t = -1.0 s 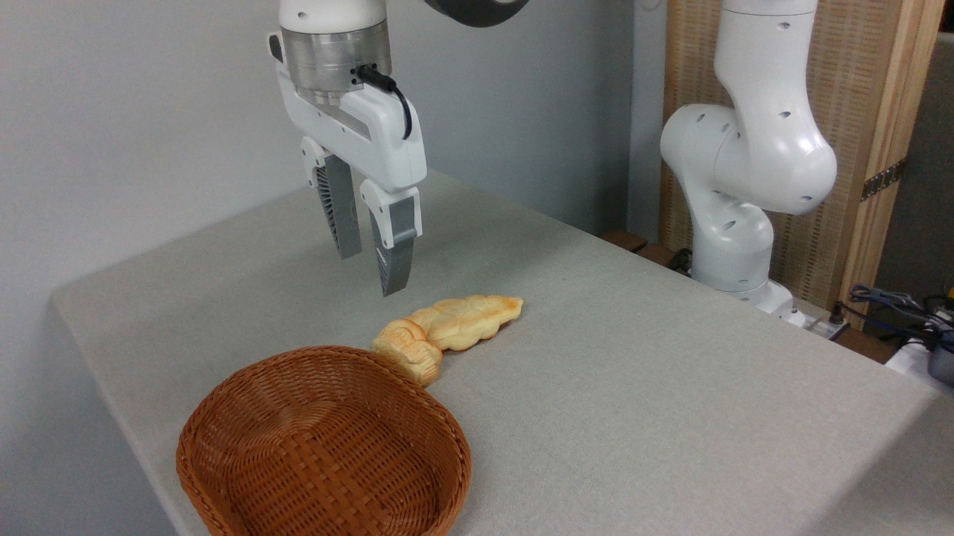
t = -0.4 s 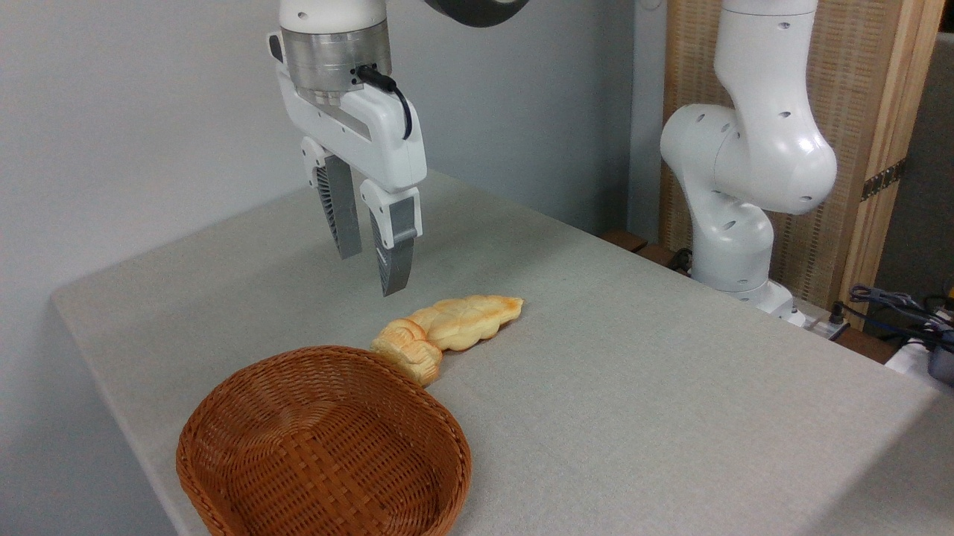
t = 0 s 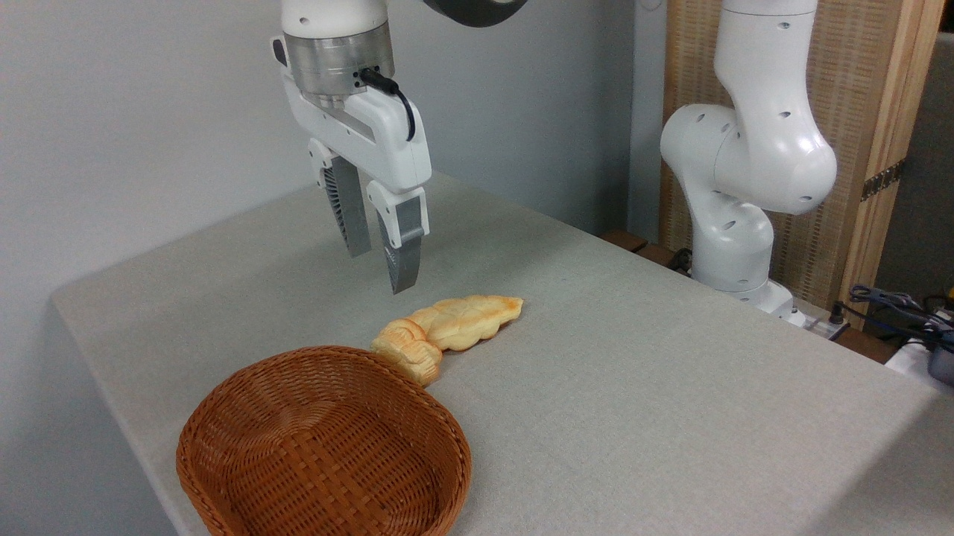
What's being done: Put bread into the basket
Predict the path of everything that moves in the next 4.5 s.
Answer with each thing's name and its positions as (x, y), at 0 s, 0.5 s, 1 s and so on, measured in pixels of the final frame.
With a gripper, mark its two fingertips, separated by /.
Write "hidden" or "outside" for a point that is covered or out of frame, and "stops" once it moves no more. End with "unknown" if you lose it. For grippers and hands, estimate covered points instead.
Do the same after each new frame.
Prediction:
round bread roll: (407, 353) (407, 353) (407, 353) (407, 353) (406, 353) (405, 354) (404, 354) (377, 335) (349, 315) (322, 295)
robot gripper: (359, 255)/(402, 290) (374, 259)/(408, 292) (379, 299)/(422, 331) (380, 326)/(425, 356) (381, 337)/(424, 366) (383, 337)/(421, 364) (385, 338)/(417, 363) (358, 317)/(392, 343) (332, 295)/(366, 323) (306, 274)/(340, 302)

